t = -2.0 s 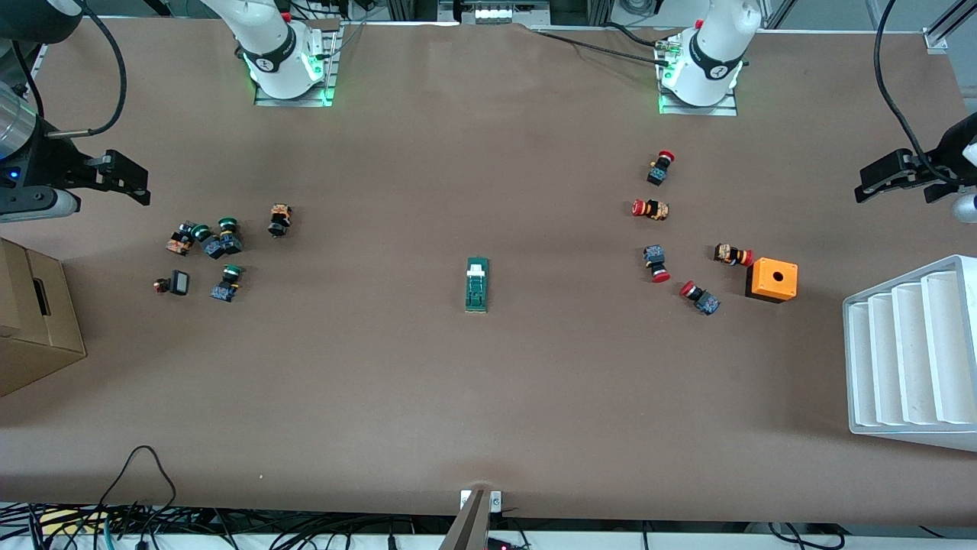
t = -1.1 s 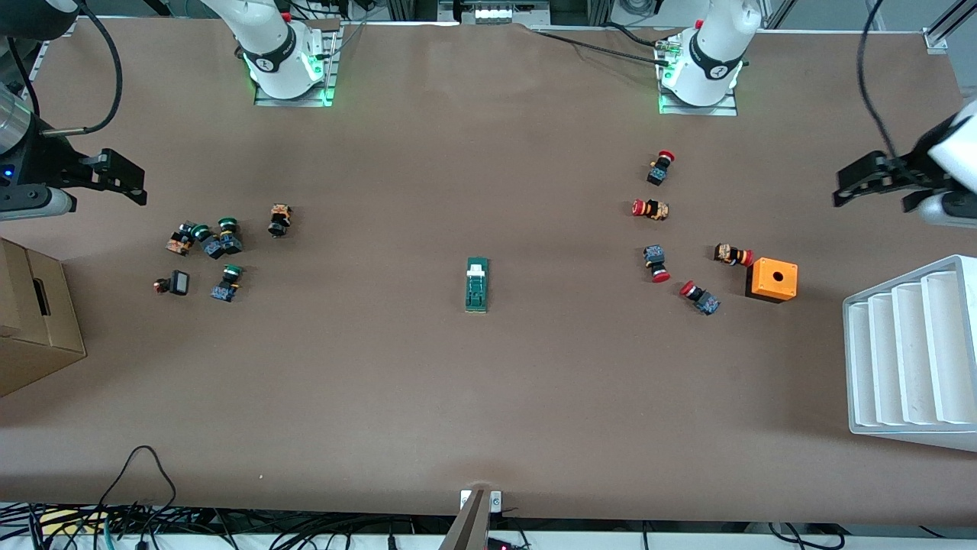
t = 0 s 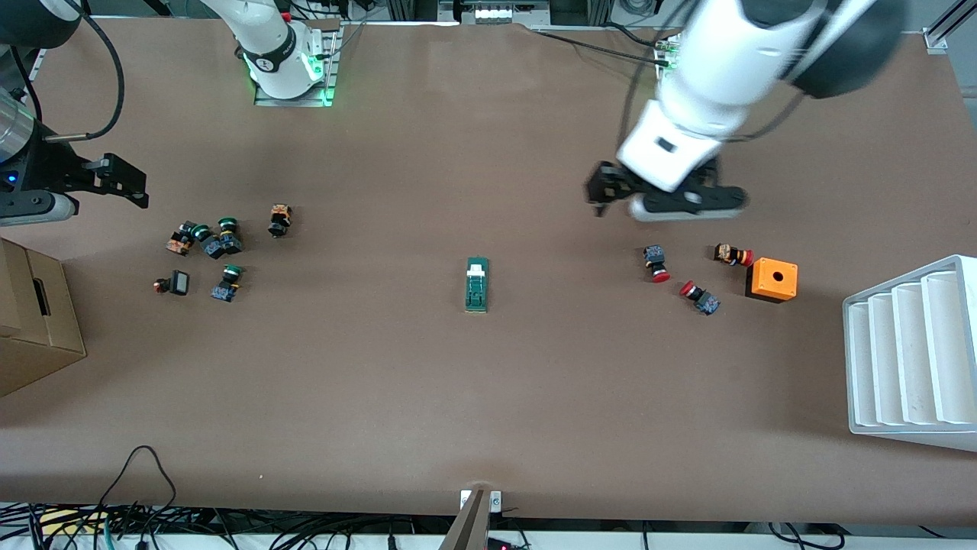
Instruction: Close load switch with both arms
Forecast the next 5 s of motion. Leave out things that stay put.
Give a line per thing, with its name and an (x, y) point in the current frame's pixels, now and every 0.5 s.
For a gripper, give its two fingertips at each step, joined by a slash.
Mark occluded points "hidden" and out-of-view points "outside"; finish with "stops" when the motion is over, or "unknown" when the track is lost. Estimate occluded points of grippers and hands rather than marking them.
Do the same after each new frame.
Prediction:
robot's left gripper: (599, 210)/(658, 207) (487, 205)/(542, 196) (447, 222)/(494, 214) (437, 241)/(481, 239) (451, 244)/(492, 244) (458, 253)/(498, 255) (454, 264)/(494, 265) (456, 272)/(496, 274) (459, 277)/(491, 278) (467, 280)/(488, 281) (467, 280)/(488, 281)
robot's right gripper: (80, 209)/(144, 203) (75, 209)/(139, 204) (66, 208)/(130, 204) (66, 206)/(129, 204) (103, 244)/(162, 239) (164, 290)/(211, 288) (250, 307)/(294, 319) (356, 301)/(389, 329) (429, 292)/(450, 320) (450, 283)/(462, 303) (459, 275)/(469, 295)

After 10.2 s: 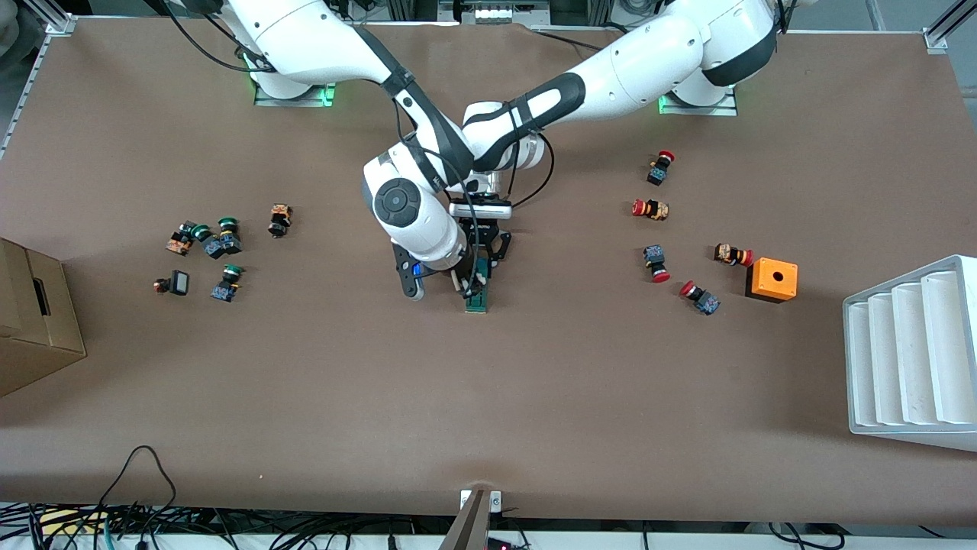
robot's right gripper: (473, 274)/(477, 287) (473, 277)/(477, 288) (473, 280)/(476, 290) (473, 286)/(476, 296) (472, 292)/(474, 302) (470, 295)/(473, 308) (470, 297)/(473, 310) (469, 300)/(473, 314) stops

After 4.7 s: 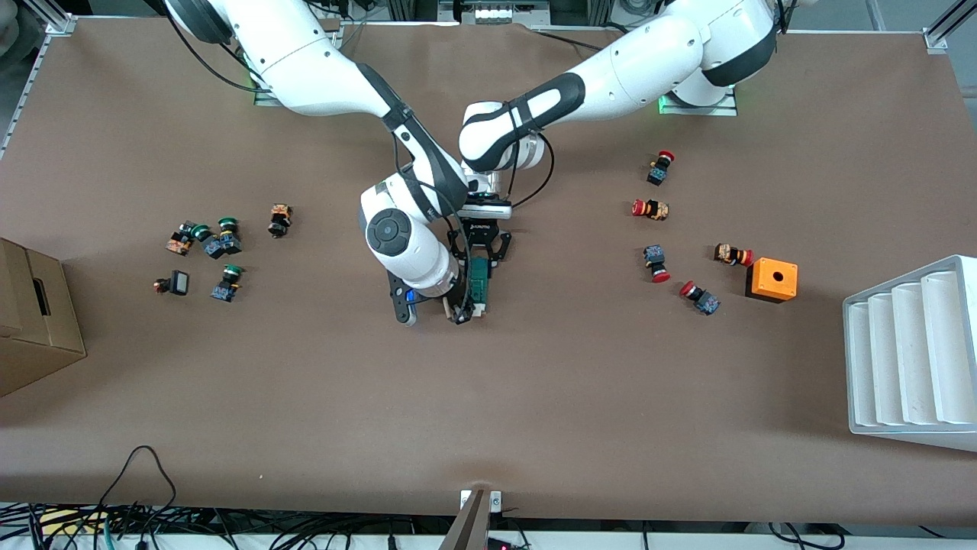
robot's left gripper: (467, 280)/(488, 281) (467, 280)/(488, 281) (467, 280)/(488, 281) (459, 280)/(490, 281) (452, 277)/(492, 279) (441, 264)/(484, 266) (452, 250)/(497, 249) (462, 223)/(513, 223) (524, 241)/(584, 243) (653, 269)/(715, 277) (744, 246)/(806, 248)
robot's right gripper: (469, 305)/(470, 309) (469, 305)/(469, 308) (449, 295)/(456, 320) (371, 277)/(396, 313) (252, 238)/(290, 262) (148, 206)/(199, 212) (88, 188)/(144, 185) (82, 194)/(140, 191) (71, 197)/(133, 194) (74, 198)/(137, 193) (81, 199)/(145, 194)

